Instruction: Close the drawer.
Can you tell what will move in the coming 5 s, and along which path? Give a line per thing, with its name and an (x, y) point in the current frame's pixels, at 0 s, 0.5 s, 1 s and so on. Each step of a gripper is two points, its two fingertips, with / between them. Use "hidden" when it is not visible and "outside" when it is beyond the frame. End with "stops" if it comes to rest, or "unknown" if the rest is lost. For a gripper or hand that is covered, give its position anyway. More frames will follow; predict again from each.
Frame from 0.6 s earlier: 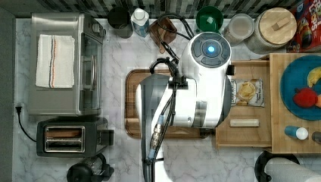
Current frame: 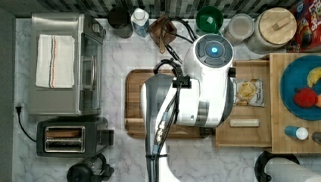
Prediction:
wooden drawer with black handle: (242, 104) (242, 104) (242, 104) (242, 104) (242, 104) (242, 104) (242, 104) (242, 104) (243, 104) (249, 104) (255, 104)
small bag of potato chips: (242, 93) (242, 93) (242, 93) (242, 93) (242, 93) (242, 93) (242, 93) (242, 93) (242, 93) (248, 93) (254, 93)
cream-colored wrapped stick: (244, 123) (244, 123) (244, 123) (244, 123) (244, 123) (244, 123) (244, 123) (244, 123) (244, 123) (250, 123) (256, 123)
gripper: (189, 88)/(185, 84) (192, 90)/(178, 80) (187, 90)/(163, 83) (174, 94)/(162, 93) (171, 88)/(166, 88) (175, 89)/(171, 89) (178, 104)/(174, 104) (185, 106)/(181, 107) (200, 99)/(196, 99) (207, 98)/(203, 98) (213, 97)/(209, 97)

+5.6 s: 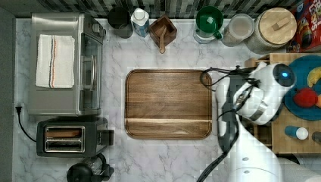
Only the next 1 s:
wooden drawer with black handle: (276, 104) (292, 104) (292, 104)
gripper: (236, 95)/(233, 95) (255, 96)/(251, 96) (255, 95)/(251, 96)

